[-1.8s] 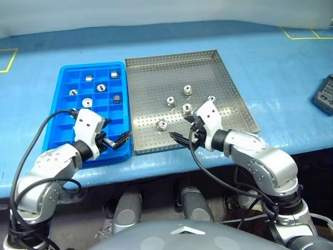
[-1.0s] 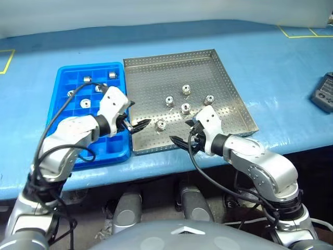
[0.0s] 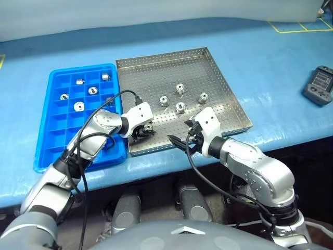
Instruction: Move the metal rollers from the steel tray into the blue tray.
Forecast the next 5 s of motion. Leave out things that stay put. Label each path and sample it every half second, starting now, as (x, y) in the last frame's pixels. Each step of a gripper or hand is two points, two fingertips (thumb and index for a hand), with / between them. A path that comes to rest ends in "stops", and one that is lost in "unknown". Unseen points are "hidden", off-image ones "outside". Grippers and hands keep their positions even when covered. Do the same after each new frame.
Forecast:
metal roller: (148, 129) (86, 104) (62, 110) hidden hidden (55, 127) hidden hidden hidden hidden hidden
metal roller: (164, 101) (170, 102) (173, 102) (171, 102) (166, 101) (160, 101) (135, 105) (97, 114) (79, 118) hidden hidden
metal roller: (181, 108) hidden (190, 109) (187, 109) (182, 108) (177, 107) (181, 108) (189, 109) (191, 109) (190, 109) (184, 108)
metal roller: hidden (200, 123) (203, 123) (201, 123) (196, 122) (191, 120) (194, 121) (201, 123) (203, 124) (203, 124) (198, 122)
metal roller: (180, 89) (187, 90) (190, 91) (188, 90) (182, 89) (176, 88) (180, 89) (188, 90) (191, 91) (190, 90) (184, 89)
metal roller: (203, 98) (210, 101) (213, 102) (211, 101) (205, 99) (198, 97) (202, 98) (211, 101) (214, 102) (213, 102) (207, 100)
left gripper: (146, 125)/(156, 132) (82, 102)/(94, 102) (56, 107)/(68, 106) (54, 91)/(82, 90) (99, 94)/(121, 96) (144, 97)/(159, 101) (130, 102)/(143, 105) (92, 111)/(105, 112) (74, 112)/(91, 112) (75, 102)/(102, 103) (117, 95)/(141, 101)
right gripper: (168, 135)/(184, 121) (146, 130)/(162, 113) (140, 141)/(155, 121) (144, 142)/(159, 123) (150, 141)/(166, 124) (155, 140)/(172, 125) (151, 142)/(168, 125) (142, 145)/(157, 126) (140, 145)/(154, 126) (143, 144)/(157, 126) (151, 143)/(167, 127)
hand on the right: outside outside outside outside outside outside outside outside outside (320, 194)/(316, 190) (265, 147)/(261, 140)

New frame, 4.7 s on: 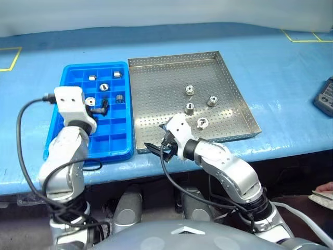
metal roller: hidden (58, 124) (55, 126) (54, 127) (54, 127) (54, 127) (51, 129) (46, 133) (60, 123) hidden (81, 111)
metal roller: hidden (76, 135) (73, 137) (72, 138) (73, 138) (73, 137) (70, 140) (66, 143) hidden hidden (96, 124)
metal roller: (189, 109) (181, 108) (175, 95) (170, 74) (169, 75) (169, 76) (166, 76) (161, 76) (175, 76) (189, 78) (197, 79)
metal roller: (202, 123) (195, 121) (190, 120) (189, 120) (189, 120) (190, 120) (187, 119) (184, 119) (134, 110) (92, 112) hidden
metal roller: (189, 90) (180, 89) (176, 88) (174, 88) (175, 88) (175, 88) (172, 88) (166, 88) (180, 89) (193, 91) (200, 93)
metal roller: (212, 102) (203, 99) (198, 97) (197, 97) (197, 97) (197, 97) (195, 96) (190, 95) (203, 99) (216, 102) (223, 105)
left gripper: (76, 98)/(106, 99) (144, 94)/(165, 102) (161, 99)/(180, 110) (161, 103)/(179, 115) (163, 100)/(181, 111) (165, 97)/(183, 108) (177, 106)/(194, 117) (179, 114)/(189, 122) (129, 106)/(141, 108) (81, 114)/(94, 112) (63, 132)/(79, 131)
right gripper: (144, 143)/(159, 126) (155, 143)/(173, 128) (159, 142)/(177, 128) (159, 141)/(177, 127) (158, 141)/(176, 127) (157, 141)/(175, 127) (157, 142)/(175, 128) (156, 145)/(175, 131) (141, 143)/(158, 125) (125, 144)/(138, 123) (119, 149)/(132, 128)
hand on the right: (320, 194)/(316, 190) (228, 115)/(224, 106) (187, 92)/(184, 83) (169, 79)/(166, 71) (229, 111)/(223, 109) (290, 144)/(281, 147) outside (321, 191)/(317, 187) (321, 195)/(317, 192) (322, 198)/(317, 196) outside

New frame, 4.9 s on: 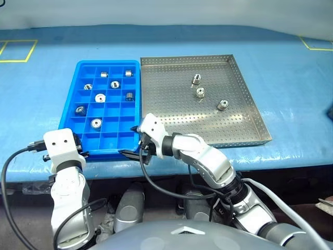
metal roller: (81, 111) (81, 111) (74, 115) (69, 117) (68, 118) (71, 116) (80, 111) (89, 107) (97, 103) (80, 111) (72, 116)
metal roller: (96, 124) (96, 124) (90, 127) (85, 129) (85, 130) (87, 128) (95, 124) (103, 120) (110, 118) (96, 124) (88, 128)
metal roller: (197, 79) (196, 79) hidden (184, 77) (185, 77) (187, 77) (197, 78) (206, 80) (214, 82) (197, 78) (188, 77)
metal roller: hidden hidden (68, 147) (66, 149) (65, 150) (68, 148) (75, 142) (83, 137) (91, 132) (75, 142) (68, 148)
metal roller: (200, 93) (200, 92) (194, 91) hidden hidden (162, 65) (137, 78) (124, 94) (125, 107) (112, 113) (105, 116)
metal roller: (223, 105) (222, 105) (216, 103) (212, 101) (212, 101) (214, 101) (223, 104) (232, 108) (239, 111) (224, 105) hidden
left gripper: (63, 135)/(76, 134) (63, 119)/(90, 117) (116, 111)/(142, 119) (142, 114)/(164, 128) (148, 118)/(170, 133) (117, 111)/(143, 118) (101, 119)/(128, 124) (96, 127)/(124, 130) (98, 126)/(127, 129) (116, 117)/(141, 123) (120, 115)/(145, 121)
right gripper: (118, 151)/(130, 129) (123, 143)/(138, 123) (150, 89)/(174, 82) (175, 81)/(200, 81) (182, 89)/(196, 89) (161, 68)/(173, 66) (131, 78)/(142, 73) (117, 94)/(129, 86) (117, 106)/(133, 95) (164, 79)/(190, 77) (200, 88)/(229, 93)
hand on the right: outside outside outside (325, 208)/(319, 206) outside outside outside outside outside (315, 208)/(305, 207) (302, 202)/(289, 192)
hand on the left: outside outside outside (0, 185)/(14, 160) (0, 191)/(8, 170) outside outside outside outside outside (0, 198)/(18, 172)

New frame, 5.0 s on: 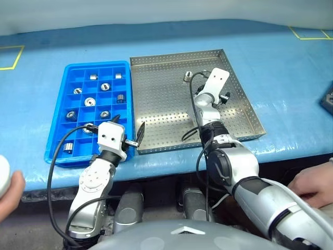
metal roller: (72, 116) (73, 115) (73, 115) (77, 113) (80, 111) (83, 110) (78, 113) (76, 114) (75, 114) (74, 115) (72, 116)
metal roller: (88, 128) (89, 127) (89, 127) (93, 126) (95, 125) (98, 123) (93, 126) (92, 127) (91, 127) (90, 127) (88, 128)
metal roller: (188, 77) (189, 77) hidden (194, 78) (197, 78) (200, 79) hidden hidden (212, 111) hidden hidden
metal roller: (68, 148) (69, 147) (69, 147) (72, 144) (75, 142) (78, 140) (73, 144) (72, 145) (71, 145) (70, 146) (68, 147)
metal roller: (105, 116) (106, 115) (106, 115) (110, 114) (113, 112) (115, 111) (111, 113) (109, 114) (108, 114) (106, 115) (105, 115)
metal roller: hidden hidden hidden (148, 76) (140, 98) (133, 120) (127, 125) (125, 125) (125, 125) (123, 125) (122, 126)
left gripper: (120, 115)/(145, 121) (120, 117)/(145, 124) (111, 120)/(137, 124) (101, 125)/(128, 127) (106, 125)/(133, 130) (111, 125)/(137, 132) (120, 123)/(145, 130) (124, 122)/(148, 130) stops
right gripper: (200, 88)/(229, 93) (208, 96)/(226, 100) (189, 81)/(202, 81) (141, 74)/(155, 69) (134, 92)/(150, 85) (128, 109)/(146, 101) (166, 84)/(191, 82) (176, 82)/(202, 82) (176, 84)/(201, 83) (182, 89)/(208, 90) (190, 96)/(217, 97)
hand on the right: (302, 202)/(289, 192) outside (314, 213)/(306, 209) (310, 202)/(302, 200) (300, 191)/(292, 188) (291, 180)/(282, 177) (216, 95)/(209, 88) (195, 76)/(189, 70) (210, 108)/(203, 99) (181, 116)/(173, 108) (139, 117)/(132, 111)
hand on the left: (0, 198)/(18, 172) (2, 193)/(28, 179) outside outside outside outside outside outside outside outside outside

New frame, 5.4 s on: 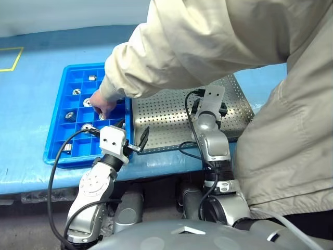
metal roller: (71, 117) (71, 116) (73, 115) (75, 114) (85, 109) (91, 106) (84, 109) (66, 120) (61, 123) (62, 123) (67, 119)
metal roller: (87, 129) (87, 128) (89, 128) (91, 127) (99, 122) (105, 120) (98, 123) (83, 131) (79, 134) (79, 134) hidden
metal roller: hidden hidden hidden (157, 105) (123, 128) (117, 138) hidden hidden hidden hidden (102, 149)
metal roller: (67, 148) (68, 148) (69, 147) hidden (83, 137) (84, 136) (78, 140) (63, 152) (59, 155) (60, 155) hidden
metal roller: (104, 116) (120, 112) (140, 108) hidden (172, 105) (174, 104) (167, 104) (150, 105) (146, 106) (137, 96) (103, 101)
metal roller: (121, 127) (121, 126) (122, 125) (124, 125) hidden hidden (127, 124) hidden hidden (114, 129) (119, 127)
left gripper: (124, 119)/(149, 127) (117, 118)/(143, 124) (108, 117)/(135, 122) (94, 118)/(122, 121) (76, 134)/(107, 135) (80, 134)/(110, 138) (106, 108)/(132, 114) (142, 88)/(164, 94) (141, 101)/(157, 106) (133, 92)/(147, 95) (98, 98)/(112, 98)
right gripper: (197, 101)/(224, 104) (187, 102)/(209, 103) (176, 100)/(193, 99) (151, 103)/(163, 100) (114, 128)/(127, 122) (103, 136)/(118, 124) (134, 111)/(154, 101) (167, 104)/(191, 100) (171, 105)/(195, 101) (166, 101)/(190, 98) (156, 108)/(178, 101)
hand on the right: (106, 117)/(99, 113) (171, 139)/(164, 135) (253, 166)/(246, 163) outside outside outside outside outside (298, 142)/(292, 139) (282, 140)/(275, 138) (169, 102)/(163, 96)

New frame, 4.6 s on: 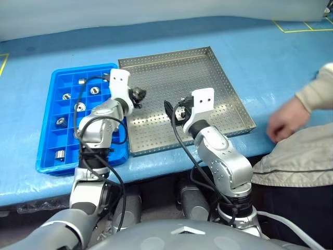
metal roller: (62, 122) (69, 118) hidden hidden hidden hidden (67, 119) (66, 120) (66, 120) (65, 120) (75, 114)
metal roller: (79, 134) hidden hidden (85, 130) (85, 130) (84, 130) (84, 131) (83, 132) (83, 132) (82, 132) (92, 127)
metal roller: hidden (102, 149) (101, 150) (100, 150) (176, 105) (198, 94) hidden hidden hidden hidden (128, 94)
metal roller: (135, 93) (95, 103) (98, 108) (100, 114) (100, 114) (100, 114) (99, 114) (99, 115) (98, 115) (98, 115) (108, 111)
metal roller: (114, 129) (120, 127) hidden hidden (119, 127) (118, 127) hidden (118, 128) (117, 128) (117, 129) (125, 125)
left gripper: (131, 89)/(145, 92) (90, 100)/(104, 99) (70, 98)/(90, 96) (49, 97)/(76, 93) (50, 99)/(77, 96) (59, 99)/(86, 99) (120, 101)/(142, 110) (159, 118)/(175, 135) (159, 119)/(175, 137) (149, 117)/(166, 132) (73, 117)/(101, 118)
right gripper: (165, 101)/(189, 97) (153, 109)/(176, 102) (155, 111)/(177, 103) (157, 113)/(179, 104) (157, 112)/(179, 104) (157, 109)/(180, 102) (174, 80)/(201, 78) (187, 78)/(213, 83) (186, 88)/(211, 94) (182, 89)/(195, 89) (122, 97)/(134, 90)
hand on the right: (278, 139)/(271, 138) (142, 92)/(136, 86) (121, 123)/(115, 116) (99, 153)/(95, 146) (178, 106)/(173, 101) (264, 148)/(255, 143) outside outside outside outside outside

